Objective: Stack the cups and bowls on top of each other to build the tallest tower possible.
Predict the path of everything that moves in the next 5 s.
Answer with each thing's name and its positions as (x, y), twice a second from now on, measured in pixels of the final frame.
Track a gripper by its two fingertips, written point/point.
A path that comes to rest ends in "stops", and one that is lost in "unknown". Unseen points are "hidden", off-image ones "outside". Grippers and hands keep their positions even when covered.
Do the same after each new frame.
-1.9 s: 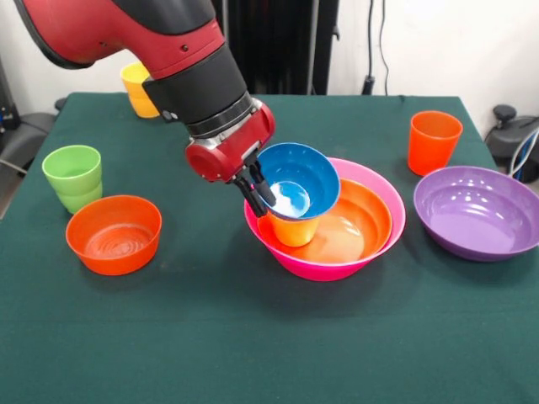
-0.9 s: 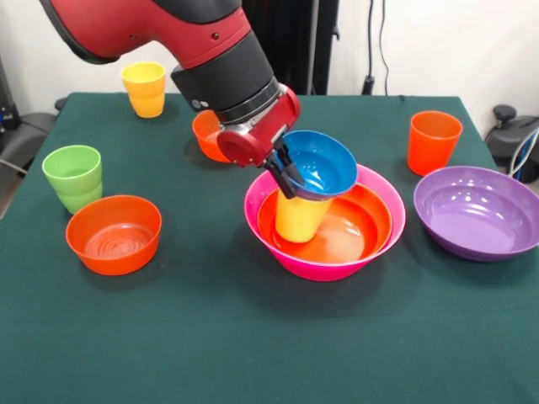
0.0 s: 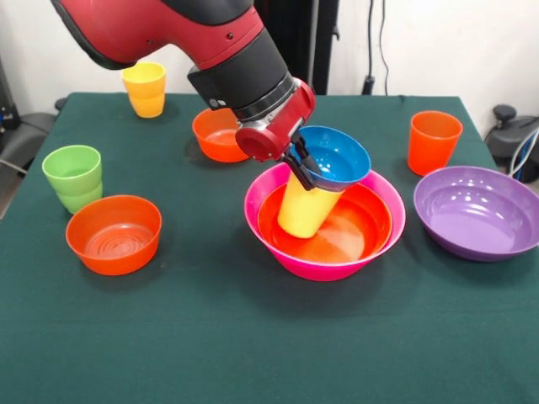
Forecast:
small blue bowl: (328, 159) (322, 164) (322, 167) (328, 163) (339, 152) (334, 152) (324, 152) (313, 153) (296, 162) (305, 162) (325, 159)
yellow cup: (311, 200) (307, 203) (304, 204) (310, 199) (314, 194) (311, 194) (307, 196) (302, 199) (292, 207) (298, 208) (307, 199)
robot gripper: (310, 189)/(320, 174) (306, 188)/(316, 173) (308, 185)/(315, 168) (314, 187)/(322, 172) (324, 182)/(331, 168) (318, 182)/(325, 167) (308, 181)/(316, 167) (300, 180)/(306, 164) (289, 178)/(294, 160) (296, 179)/(302, 162) (314, 183)/(321, 166)

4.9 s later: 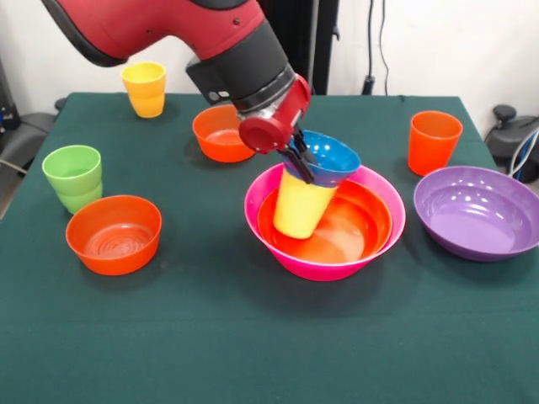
small blue bowl: (321, 159) (344, 160) (339, 162) (329, 170) (325, 172) (320, 172) (322, 172) (321, 176) (318, 177) (324, 176) (333, 189)
yellow cup: (305, 200) (313, 196) (308, 199) (304, 206) (304, 209) (303, 210) (304, 211) (303, 213) (302, 214) (303, 211) (309, 208)
robot gripper: (309, 183)/(316, 166) (334, 184)/(339, 167) (328, 186)/(334, 169) (322, 187)/(327, 168) (318, 187)/(323, 168) (314, 186)/(319, 167) (313, 191)/(318, 172) (314, 193)/(318, 174) (310, 199)/(317, 173) (308, 207)/(320, 176) (306, 212)/(318, 187)

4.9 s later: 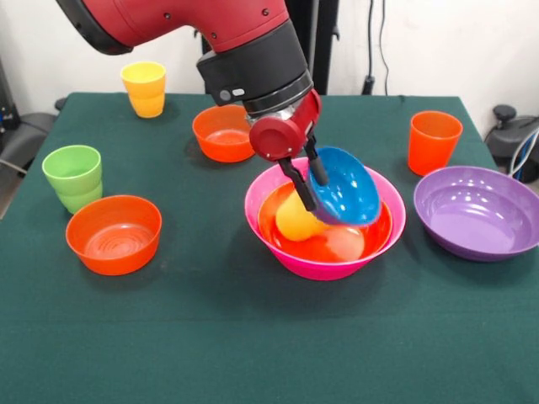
small blue bowl: (343, 187) (294, 197) (280, 199) (280, 199) (280, 199) (280, 199) (275, 194) (271, 185) (267, 184) (267, 180) (272, 173)
yellow cup: (311, 207) (302, 210) (300, 211) (300, 211) (300, 211) (300, 211) (296, 206) (295, 201) (294, 200) (294, 200) (299, 198)
robot gripper: (312, 210)/(324, 183) (285, 224)/(295, 200) (261, 232)/(271, 209) (253, 235)/(263, 213) (260, 231)/(268, 208) (263, 226)/(271, 202) (260, 224)/(267, 199) (259, 220)/(268, 193) (255, 219)/(267, 190) (259, 212)/(271, 184) (270, 199)/(284, 172)

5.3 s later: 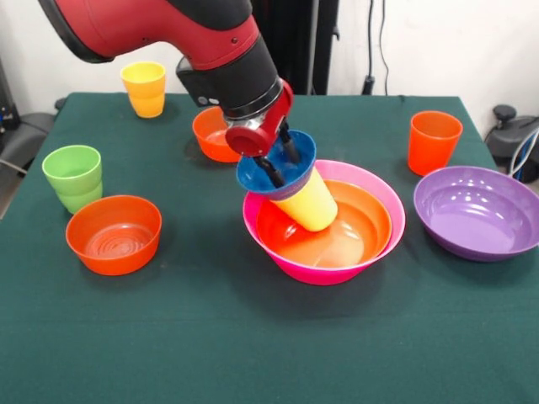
small blue bowl: (276, 165) (292, 156) (296, 154) (304, 162) (305, 177) (334, 205) (350, 211) (351, 210) (351, 210) (352, 207) (353, 204)
yellow cup: (302, 196) (308, 193) (309, 192) (312, 199) (311, 205) (310, 214) (303, 218) stops
robot gripper: (280, 186)/(296, 161) (299, 168)/(316, 149) (305, 163)/(321, 144) (311, 184)/(323, 161) (322, 205)/(334, 179) (325, 207)/(339, 183) (336, 206)/(348, 183) (340, 209)/(349, 185) (340, 209)/(349, 185) (344, 205)/(350, 183) (348, 210)/(351, 188)

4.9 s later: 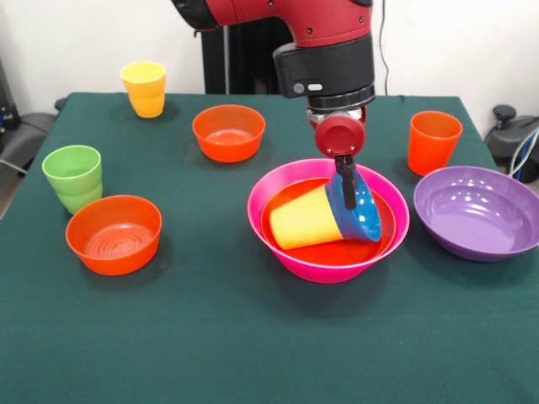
small blue bowl: (354, 205) (352, 199) (332, 197) (298, 192) (269, 188) (249, 197) (247, 199) (246, 184) (262, 133) (295, 99) (337, 106)
yellow cup: (307, 217) (302, 215) (279, 213) (249, 211) (223, 210) (197, 213) (193, 214) (194, 214) (197, 207) stops
large pink bowl: (328, 221) (323, 219) (299, 215) (266, 212) (240, 209) (215, 211) (210, 211) stops
shallow orange dish: (328, 224) (323, 222) (299, 218) (268, 215) (241, 212) (216, 215) (211, 215) stops
small orange bowl: (114, 235) (114, 235) (114, 235) (114, 235) (114, 235) (100, 235) stops
robot gripper: (351, 209)/(354, 187) (336, 215)/(338, 191) (301, 217)/(304, 194) (268, 215)/(273, 192) (244, 213)/(251, 191) (223, 217)/(229, 196) (223, 220)/(229, 201) (227, 197)/(231, 182) (241, 146)/(245, 133) (272, 113)/(275, 102) (315, 123)/(317, 111)

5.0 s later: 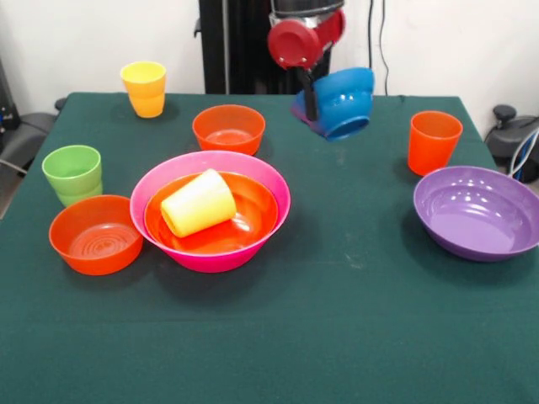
small blue bowl: (334, 104) (356, 127) (373, 164) (384, 182) stops
robot gripper: (312, 120)/(314, 109) (338, 141)/(341, 127) (356, 147)/(365, 128) (341, 145)/(351, 127) (323, 142)/(334, 125) (292, 147)/(305, 134) (262, 152)/(273, 147) (244, 160)/(254, 157) (216, 180)/(225, 172) (197, 184)/(206, 174) (188, 188)/(197, 175)

